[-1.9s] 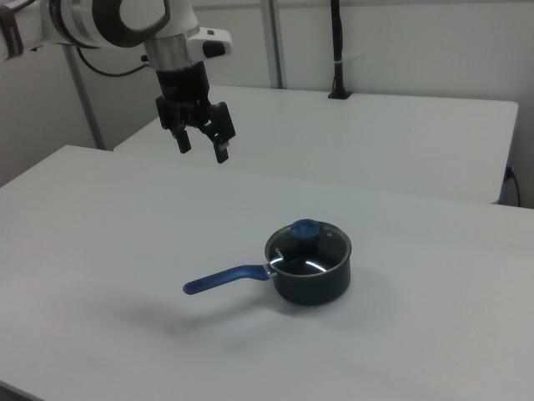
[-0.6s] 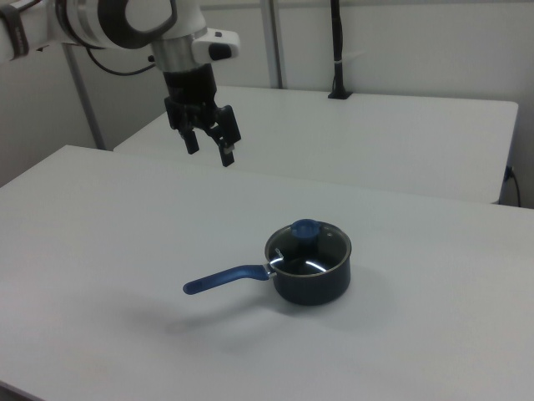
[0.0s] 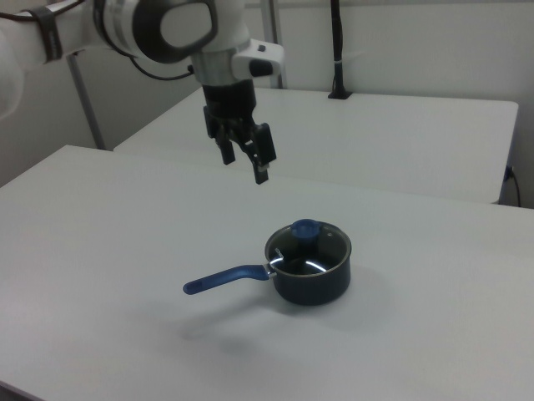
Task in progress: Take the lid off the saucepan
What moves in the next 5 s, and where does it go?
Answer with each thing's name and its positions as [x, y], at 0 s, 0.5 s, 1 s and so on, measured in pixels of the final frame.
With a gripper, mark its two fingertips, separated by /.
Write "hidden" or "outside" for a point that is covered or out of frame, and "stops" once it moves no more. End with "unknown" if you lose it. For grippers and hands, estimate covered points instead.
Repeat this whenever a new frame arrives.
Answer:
glass lid with blue knob: [308, 247] [308, 247] [308, 247] [308, 247] [308, 247] [308, 247] [309, 248] [310, 247] [310, 242] [311, 237] [276, 228]
gripper: [262, 181]/[232, 164] [295, 203]/[270, 179] [303, 225]/[286, 202] [310, 231]/[290, 211] [310, 238]/[294, 218] [314, 242]/[299, 222] [314, 243]/[301, 223] [312, 242]/[302, 225] [318, 238]/[307, 221] [315, 228]/[305, 211] [264, 212]/[253, 198]

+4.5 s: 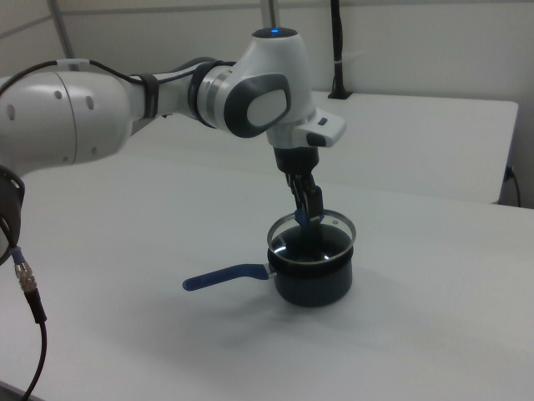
glass lid with blue knob: [311, 236] [274, 227] [237, 218] [201, 209] [193, 230] [188, 245] [187, 250] stops
gripper: [315, 227]/[304, 211] [262, 212]/[251, 198] [217, 202]/[207, 190] [203, 199]/[193, 188] [195, 228]/[185, 217] [189, 241]/[178, 230] [188, 243]/[178, 232] [188, 243]/[178, 232] [189, 247]/[174, 231] [187, 221]/[171, 204] [182, 188]/[156, 175]

